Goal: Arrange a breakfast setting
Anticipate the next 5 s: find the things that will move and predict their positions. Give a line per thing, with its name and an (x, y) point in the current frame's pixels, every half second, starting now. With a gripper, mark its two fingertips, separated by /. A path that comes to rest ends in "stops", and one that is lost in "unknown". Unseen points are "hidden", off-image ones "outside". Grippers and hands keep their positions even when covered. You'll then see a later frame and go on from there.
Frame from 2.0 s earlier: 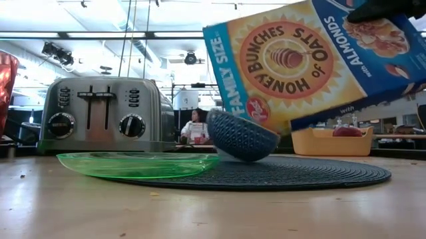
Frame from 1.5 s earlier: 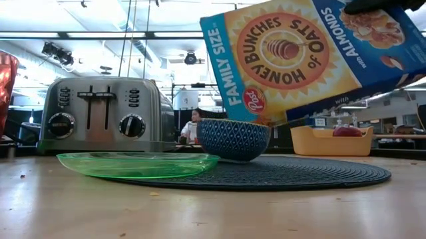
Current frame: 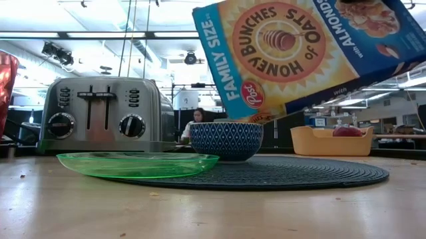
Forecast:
Honey Bunches of Oats cereal box: (311, 42) (309, 40) (309, 39) (309, 35) (304, 31) (301, 33) (302, 35) (313, 35) (311, 33) (314, 30) (317, 26)
robot's right gripper: (338, 2)/(330, 17) outside/(327, 11) outside/(329, 11) outside/(327, 5) outside/(325, 7) outside/(320, 6) outside/(319, 5) outside/(331, 4) outside/(330, 4) outside/(331, 4) outside/(335, 4)

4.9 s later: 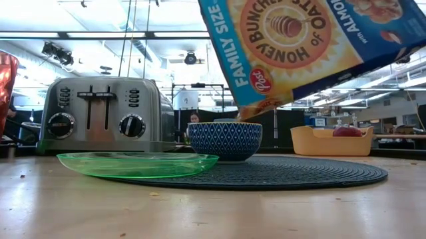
Honey Bunches of Oats cereal box: (316, 28) (322, 21) (328, 13) (349, 0) hidden hidden hidden hidden hidden hidden hidden
robot's right gripper: outside/(335, 1) outside/(337, 13) outside/(349, 16) outside outside outside outside outside outside outside outside

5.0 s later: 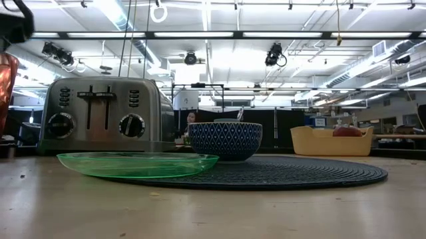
robot's left gripper: outside outside outside outside outside outside outside (101, 33)/(115, 17) (4, 34)/(26, 27) outside outside

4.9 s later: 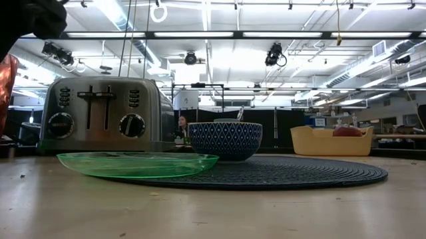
orange translucent tumbler: (2, 98) (4, 81) (59, 52) (142, 44) (216, 46) (248, 81) (256, 95) (259, 114) (255, 118) (261, 119) (264, 119)
robot's left gripper: outside outside (62, 19)/(62, 18) (154, 6)/(154, 5) (209, 23)/(209, 22) (240, 66)/(240, 66) (240, 79)/(240, 79) (242, 97)/(241, 97) (242, 101)/(241, 101) (251, 98)/(249, 99) (259, 77)/(255, 78)
robot's right gripper: outside outside outside outside outside/(308, 17) (337, 7)/(335, 29) (339, 1)/(338, 26) (332, 3)/(332, 29) stops

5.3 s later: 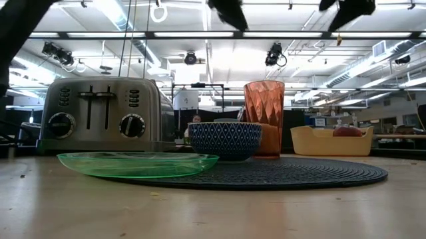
red apple: (347, 139) (347, 139) (347, 139) (347, 139) (346, 139) (345, 139) (343, 139) (344, 138) (324, 106) (274, 46) (204, 30)
robot's left gripper: (247, 40)/(245, 35) outside outside outside outside outside outside (83, 2)/outside outside outside outside
robot's right gripper: (319, 13)/(329, 33) (312, 64)/(338, 67) (329, 107)/(358, 105) (338, 117)/(358, 117) (349, 124)/(363, 123) (345, 128)/(355, 128) (345, 127)/(350, 127) (344, 125)/(345, 125) (325, 94)/(326, 94) (277, 34)/(278, 34) (211, 13)/(212, 14)

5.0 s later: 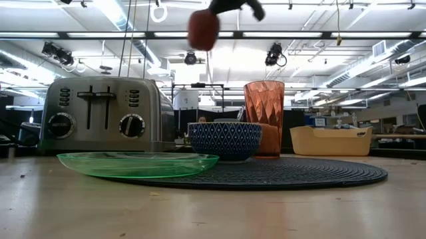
red apple: (204, 30) (174, 68) (171, 113) (173, 134) (176, 137) stops
robot's right gripper: (211, 13)/(212, 14) (176, 46)/(177, 47) (170, 93)/(171, 93) (174, 115)/(175, 115) (172, 115)/(178, 117) (172, 101)/(183, 104) (198, 55)/(212, 62) (238, 89)/(251, 91) (235, 112)/(246, 113) (237, 114)/(242, 114) (237, 113)/(239, 113)

